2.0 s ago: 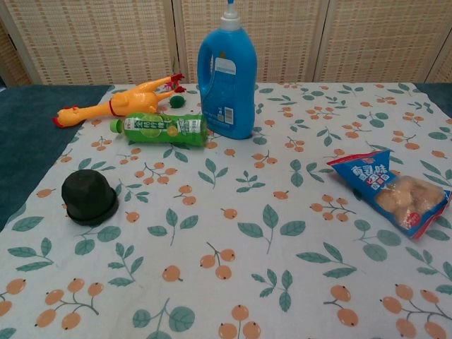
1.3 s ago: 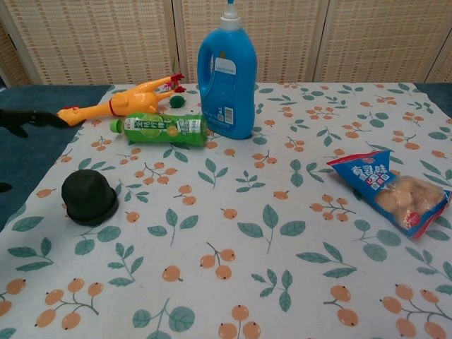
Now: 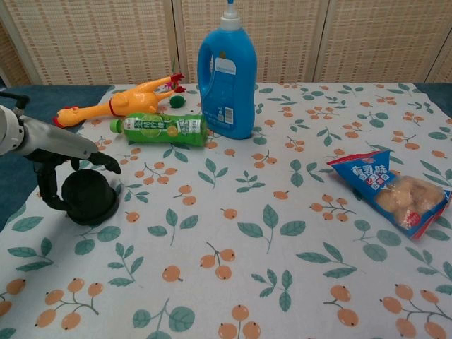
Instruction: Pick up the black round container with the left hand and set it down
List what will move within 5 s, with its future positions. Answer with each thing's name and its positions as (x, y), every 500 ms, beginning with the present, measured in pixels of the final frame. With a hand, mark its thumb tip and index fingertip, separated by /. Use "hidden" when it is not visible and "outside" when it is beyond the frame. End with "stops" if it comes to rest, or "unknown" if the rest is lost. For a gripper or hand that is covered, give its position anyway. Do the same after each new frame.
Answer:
black dice cup: (88, 195) (88, 195) (81, 200) (75, 202) (63, 193) (48, 147) (45, 131) (39, 101) (33, 112) (40, 158) (56, 200)
black round dice tray: (93, 205) (93, 205) (84, 211) (78, 213) (68, 205) (56, 159) (55, 144) (50, 114) (42, 124) (48, 170) (61, 211)
left robot hand: (70, 208)/(119, 173) (71, 214)/(121, 179) (65, 216)/(115, 192) (60, 219)/(107, 201) (48, 213)/(96, 192) (29, 168)/(82, 143) (25, 153)/(81, 127) (20, 123)/(76, 95) (14, 134)/(69, 107) (21, 179)/(76, 153) (38, 221)/(91, 194)

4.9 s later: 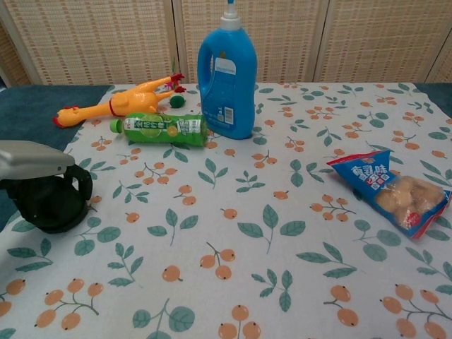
left robot hand: (37, 222)/(87, 199) (41, 220)/(107, 174) (35, 200)/(93, 153) (23, 198)/(76, 151) (22, 210)/(73, 164) (32, 209)/(79, 164) (36, 206)/(78, 157) (36, 206)/(78, 155) (36, 204)/(77, 160) (34, 200)/(72, 163) (32, 201)/(73, 158)

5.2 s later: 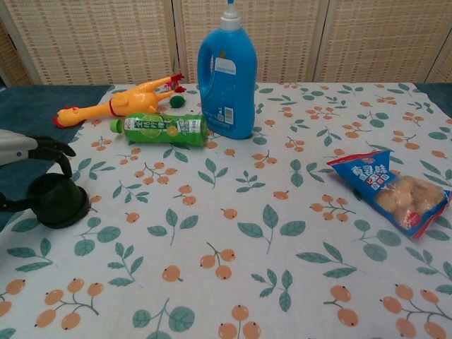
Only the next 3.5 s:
black dice cup: (55, 198) (55, 199) (55, 199) (57, 194) (49, 187) (16, 176) (0, 194) (0, 194)
left robot hand: (33, 203)/(75, 155) (31, 214)/(81, 167) (33, 210)/(79, 158) (35, 203)/(78, 149) (26, 195)/(69, 141) (0, 185)/(32, 131) (0, 202)/(14, 149) (0, 198)/(13, 141)

